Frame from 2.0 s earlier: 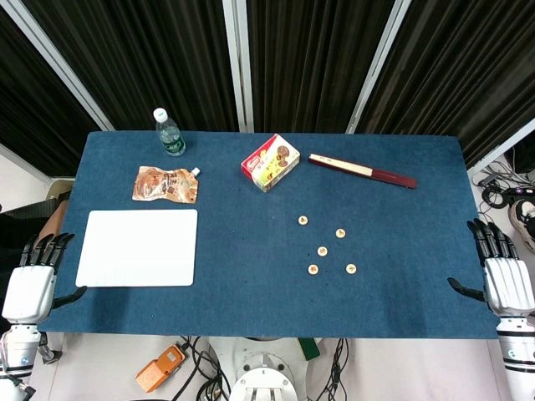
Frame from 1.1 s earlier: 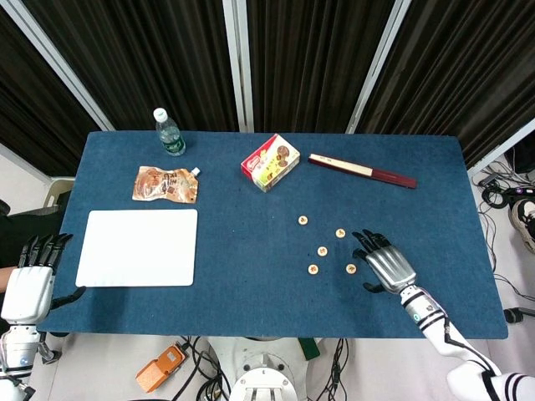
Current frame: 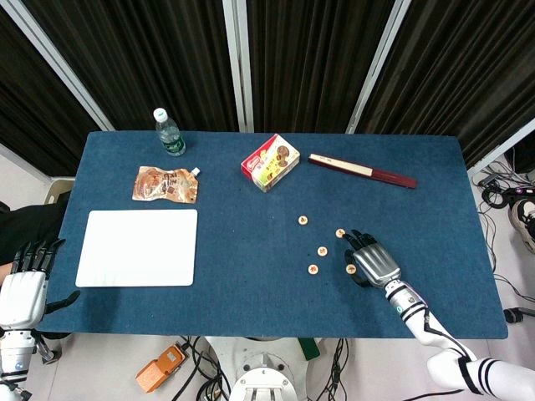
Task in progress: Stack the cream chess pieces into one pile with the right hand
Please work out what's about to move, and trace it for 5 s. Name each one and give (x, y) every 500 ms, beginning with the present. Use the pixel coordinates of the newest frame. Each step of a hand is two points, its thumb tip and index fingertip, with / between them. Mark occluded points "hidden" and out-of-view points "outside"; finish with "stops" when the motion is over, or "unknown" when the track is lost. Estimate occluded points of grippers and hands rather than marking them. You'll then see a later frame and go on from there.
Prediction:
cream chess piece: (351, 268) (328, 266) (315, 268) stops
cream chess piece: (322, 251) (322, 251) hidden hidden hidden hidden (322, 251) (322, 251) (324, 255) (324, 264) (317, 269)
right robot hand: (352, 275)/(349, 261) (329, 272)/(324, 258) (318, 275)/(312, 261) (318, 275)/(312, 261) (317, 274)/(310, 260) (321, 270)/(311, 252) (326, 260)/(318, 243) (324, 257)/(320, 245) (327, 262)/(322, 248) (327, 271)/(320, 257) (320, 275)/(313, 261)

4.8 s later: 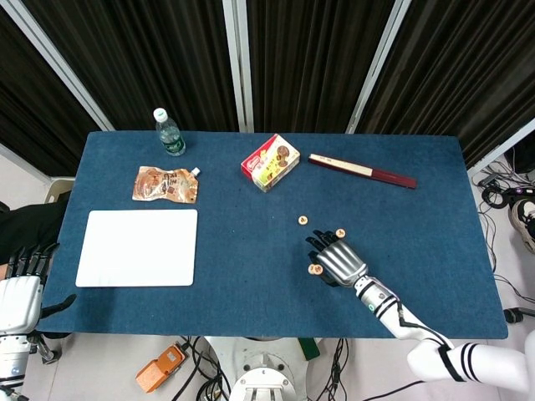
cream chess piece: (340, 233) (340, 233) (340, 233) (340, 233) (340, 233) (340, 233) (334, 238) (325, 255) (317, 267) stops
right robot hand: (321, 276)/(313, 261) (319, 275)/(312, 261) (318, 274)/(310, 260) (335, 255)/(326, 238) (344, 241)/(338, 226) (342, 240)/(338, 227) (336, 244)/(332, 231) (327, 262)/(321, 248) (320, 274)/(312, 260) (318, 274)/(311, 260) (319, 269)/(306, 252)

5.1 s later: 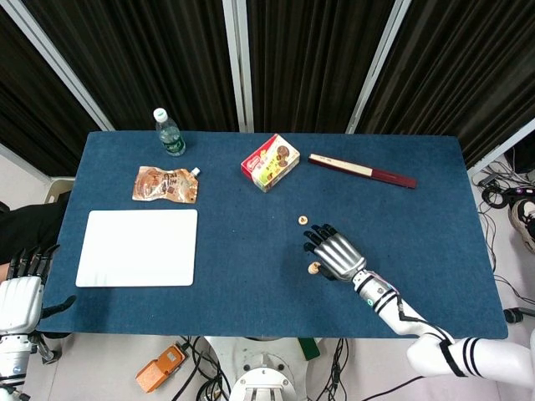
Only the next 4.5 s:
cream chess piece: (303, 220) (303, 220) (303, 220) (303, 220) (304, 225) (320, 258) (318, 265) stops
right robot hand: (319, 268)/(305, 250) (311, 240)/(299, 220) (305, 230)/(297, 213) (304, 228)/(299, 214) (306, 231)/(301, 219) (323, 266)/(316, 252) (321, 273)/(313, 259) (318, 273)/(309, 258) (326, 265)/(313, 245) (401, 262)/(405, 216)

